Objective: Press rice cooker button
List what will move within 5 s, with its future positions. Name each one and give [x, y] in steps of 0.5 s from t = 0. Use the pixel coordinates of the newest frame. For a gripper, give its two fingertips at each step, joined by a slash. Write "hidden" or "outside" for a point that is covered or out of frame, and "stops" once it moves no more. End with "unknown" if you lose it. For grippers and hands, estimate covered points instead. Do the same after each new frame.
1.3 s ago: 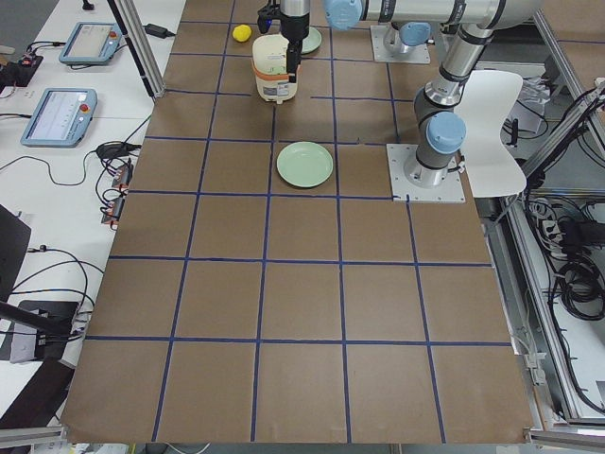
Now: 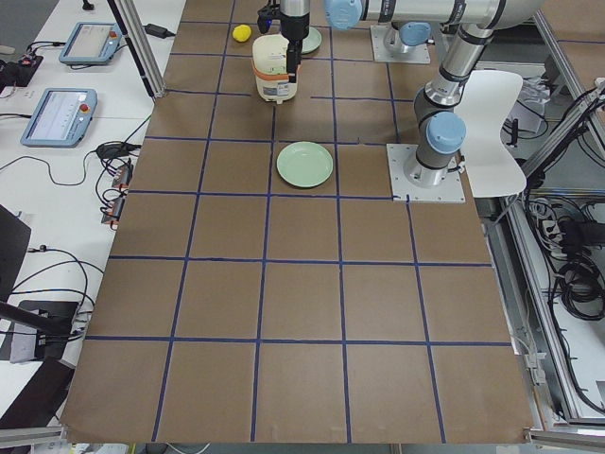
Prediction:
left gripper: outside outside outside outside [271, 14]/[274, 14] [271, 18]/[274, 18] [271, 22]/[274, 22] [271, 26]/[274, 26] [271, 31]/[274, 31] [271, 35]/[274, 35] [271, 39]/[274, 39]

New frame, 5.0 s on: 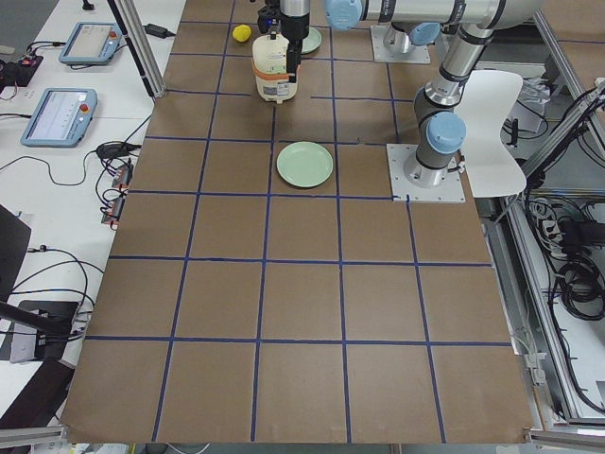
left gripper: [271, 39]/[274, 39] [271, 37]/[274, 37] [271, 28]/[274, 28] [271, 20]/[274, 20] outside outside outside outside outside outside outside

